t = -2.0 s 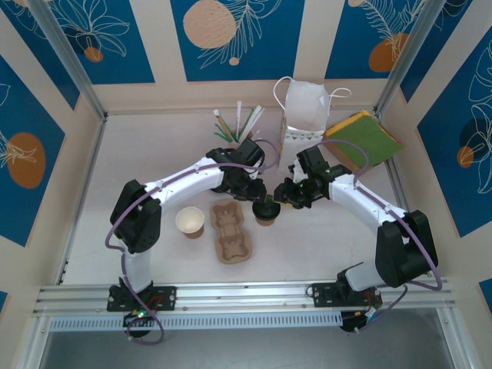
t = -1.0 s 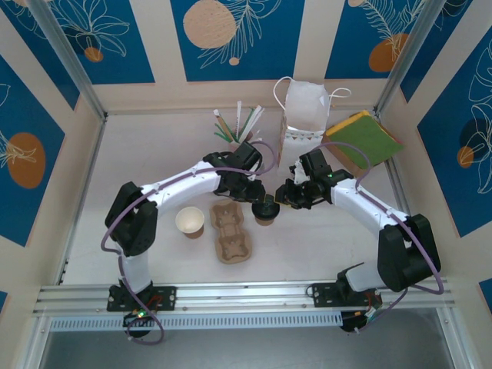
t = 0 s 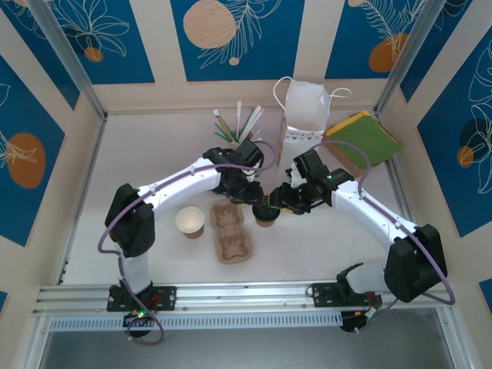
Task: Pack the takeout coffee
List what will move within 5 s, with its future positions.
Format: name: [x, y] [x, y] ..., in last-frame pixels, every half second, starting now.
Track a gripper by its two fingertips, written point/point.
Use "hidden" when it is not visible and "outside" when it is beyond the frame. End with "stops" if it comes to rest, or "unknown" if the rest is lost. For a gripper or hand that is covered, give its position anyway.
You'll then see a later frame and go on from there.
robot's left gripper: [250, 204]/[258, 204] [252, 205]/[259, 206] [253, 206]/[259, 207] [254, 208]/[259, 208] [254, 208]/[259, 209] [254, 205]/[261, 205] [255, 200]/[262, 200] [255, 200]/[261, 200] [255, 200]/[261, 201] [254, 200]/[261, 201] [249, 192]/[265, 194]
robot's right gripper: [272, 205]/[282, 208] [271, 213]/[282, 216] [271, 214]/[280, 217] [271, 214]/[279, 217] [271, 215]/[278, 217] [272, 210]/[281, 213] [273, 199]/[282, 202] [274, 198]/[282, 200] [274, 199]/[281, 201] [275, 198]/[283, 201] [277, 187]/[290, 191]

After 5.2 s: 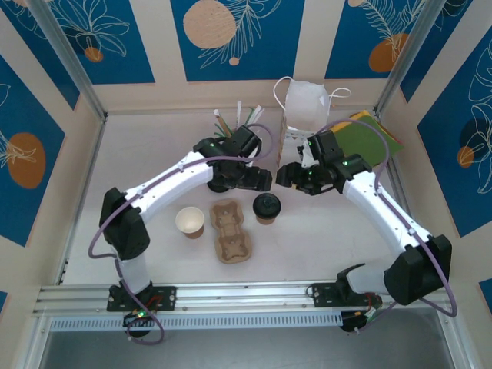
white paper bag with handles: [303, 128] [303, 128] [303, 128] [303, 128] [303, 128] [303, 128] [302, 128] [304, 137] [305, 155] [306, 172] [306, 173]
robot's left gripper: [243, 184]/[265, 186] [221, 164]/[250, 165] [197, 157]/[225, 155] [178, 159]/[205, 155] [178, 158]/[206, 155] [186, 158]/[212, 154] [188, 155]/[214, 151] [189, 155]/[214, 152] [192, 159]/[217, 155] stops
robot's right gripper: [280, 181]/[294, 186] [285, 170]/[307, 177] [282, 155]/[310, 163] [262, 139]/[292, 143] [272, 110]/[304, 111] [319, 111]/[339, 113] [323, 124]/[331, 125] [325, 140]/[326, 140] [326, 167]/[326, 167] [331, 175]/[333, 175] [325, 161]/[339, 159]

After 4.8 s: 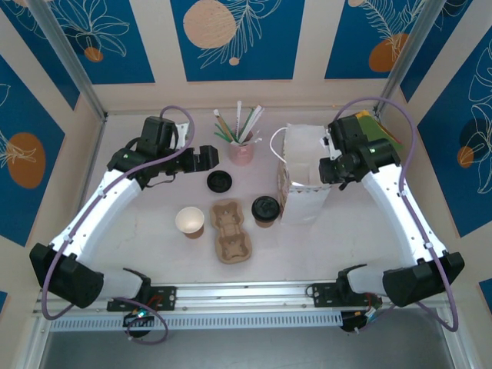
robot's left gripper: [191, 162]/[215, 158] [190, 164]/[214, 160] [175, 183]/[201, 178] [156, 203]/[185, 197] [157, 214]/[185, 208] [152, 215]/[181, 210] [144, 216]/[173, 210] stops
robot's right gripper: [328, 174]/[339, 173] [302, 155]/[318, 152] [248, 186]/[263, 182] [230, 216]/[245, 214] [224, 232]/[238, 230] [225, 234]/[238, 232] [227, 233]/[239, 231] [225, 231]/[238, 229] [222, 230]/[236, 228] stops

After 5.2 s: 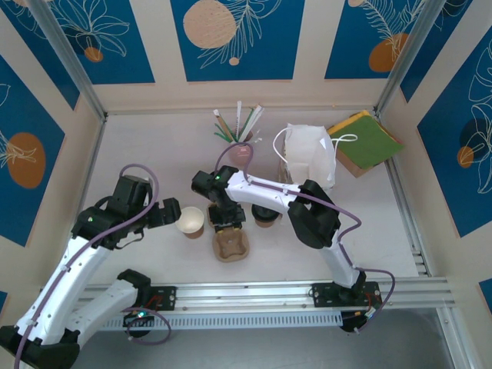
brown pulp cup carrier: [228, 229] [228, 226] [228, 214] [235, 188] [265, 164] [302, 147] [314, 142] [315, 138] [313, 145] [312, 155] [311, 160]
robot's left gripper: [144, 216]/[173, 209] [146, 214]/[175, 207] [147, 209]/[177, 202] [157, 195]/[185, 187] [173, 177]/[198, 168] [187, 170]/[211, 162] [202, 173]/[227, 168] [206, 178]/[231, 173] [208, 179]/[232, 176] stops
robot's right gripper: [225, 230]/[234, 229] [226, 226]/[235, 224] [223, 215]/[233, 213] [227, 189]/[238, 186] [261, 165]/[273, 162] [300, 150]/[312, 150] [315, 148]/[327, 148] [309, 139]/[321, 140] [306, 148]/[317, 150] [305, 157]/[316, 158] [305, 164]/[315, 163]

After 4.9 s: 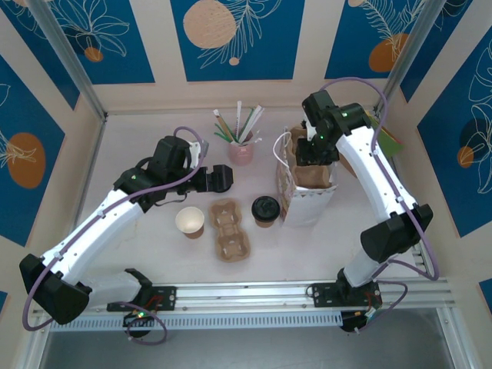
white paper bag with handles: [307, 176] [308, 178] [309, 180] [310, 183] stops
brown pulp cup carrier: [311, 159] [311, 162] [311, 166] [312, 171] [311, 174] [310, 178] [309, 182] [309, 185] [308, 189] stops
robot's right gripper: [304, 163]/[315, 162] [305, 169]/[315, 167] [306, 170]/[317, 168] [308, 180]/[318, 178] [306, 183]/[316, 182] [304, 189]/[313, 188] [302, 194]/[312, 193] [300, 197]/[309, 195] [299, 202]/[309, 201] stops

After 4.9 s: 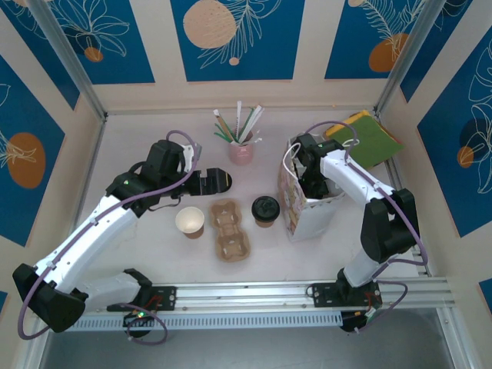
brown pulp cup carrier: [308, 191] [308, 192] [307, 194] [306, 195] [305, 197] [304, 199] stops
robot's right gripper: [299, 202]/[308, 201] [298, 204]/[308, 202] [297, 205]/[306, 204] [296, 206]/[306, 205] [296, 208]/[305, 207] [294, 209]/[304, 208] stops

